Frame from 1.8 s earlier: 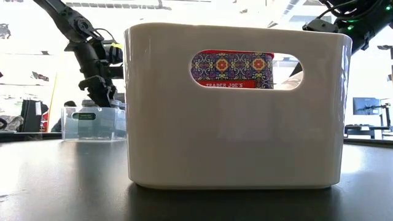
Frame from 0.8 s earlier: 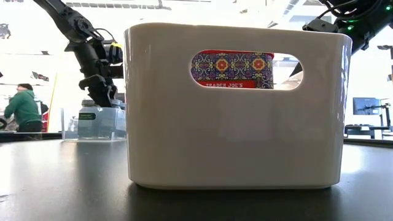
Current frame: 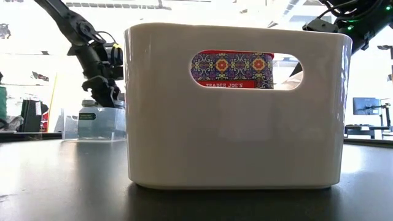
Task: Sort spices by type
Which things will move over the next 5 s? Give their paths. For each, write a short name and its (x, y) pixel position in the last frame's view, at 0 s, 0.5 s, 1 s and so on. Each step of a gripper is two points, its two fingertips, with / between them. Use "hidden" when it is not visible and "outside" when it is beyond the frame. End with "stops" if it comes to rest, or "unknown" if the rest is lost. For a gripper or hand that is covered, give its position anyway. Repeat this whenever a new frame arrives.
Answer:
robot's left gripper: (119, 115)/(115, 115) (118, 116)/(114, 116) (117, 116)/(113, 117) (117, 114)/(112, 115) (117, 115)/(112, 115) (116, 115)/(111, 116) (117, 115)/(112, 115) (119, 114)/(113, 113) (120, 107)/(114, 108) (118, 83)/(116, 83) (127, 57)/(128, 51)
robot's right gripper: (284, 83)/(293, 99) (284, 83)/(293, 98) (284, 83)/(293, 98) (284, 83)/(293, 98) (284, 82)/(292, 98) (283, 81)/(292, 97) (283, 82)/(292, 97) (283, 82)/(292, 97) (283, 82)/(292, 97) (283, 81)/(292, 97) (276, 71)/(284, 90)

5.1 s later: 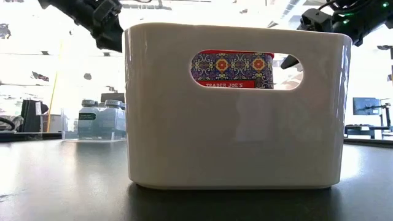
robot's left gripper: (132, 54)/(133, 47) (149, 62)/(149, 52) (159, 53)/(149, 39) (137, 64)/(120, 44) (121, 53)/(95, 31) (113, 53)/(84, 29) (107, 49)/(75, 23) (106, 49)/(75, 21) (101, 60)/(70, 33) (99, 64)/(67, 38) (99, 64)/(67, 38)
robot's right gripper: (276, 71)/(284, 90) (268, 84)/(278, 98) (248, 36)/(253, 51) (255, 51)/(269, 60) (307, 64)/(329, 71) outside outside outside outside outside outside

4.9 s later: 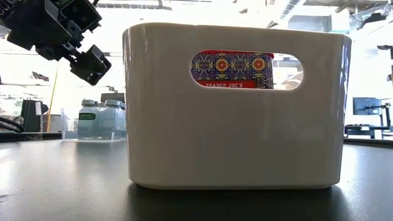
robot's right gripper: outside outside outside outside outside outside (266, 56)/(264, 62) (214, 71)/(215, 73) (210, 101)/(211, 102) (212, 105)/(212, 105) (209, 113)/(208, 113)

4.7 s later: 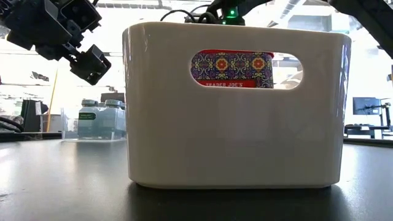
robot's left gripper: (99, 64)/(67, 38) (99, 64)/(67, 38) (99, 64)/(67, 38) (99, 64)/(67, 38) (99, 64)/(67, 38) (99, 64)/(67, 38) (99, 64)/(67, 38) (99, 64)/(67, 38) (101, 64)/(69, 40) (135, 68)/(126, 59) (136, 70)/(129, 60)
robot's right gripper: (209, 108)/(209, 108) (211, 122)/(210, 122) (208, 121)/(207, 120) (206, 121)/(205, 120) (204, 121)/(204, 120) (203, 121)/(204, 120) (204, 115)/(205, 115) (211, 82)/(214, 86) (269, 56)/(270, 67) (321, 76)/(311, 89) (294, 79)/(285, 92)

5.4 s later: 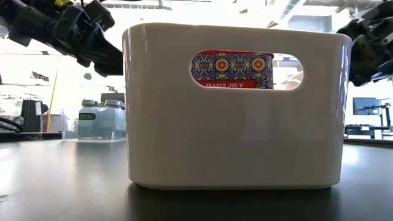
robot's left gripper: (137, 71)/(131, 62) (137, 72)/(132, 62) (137, 71)/(133, 60) (138, 68)/(131, 60) (125, 62)/(115, 48) (108, 68)/(99, 55) (103, 65)/(92, 54) stops
robot's right gripper: (311, 71)/(296, 86) (323, 34)/(305, 52) (330, 39)/(311, 57) (330, 48)/(311, 65) (330, 48)/(311, 65) (330, 47)/(311, 64) (330, 47)/(311, 63) (330, 47)/(311, 63) (329, 53)/(310, 66) (319, 76)/(304, 85) (313, 88)/(300, 95)

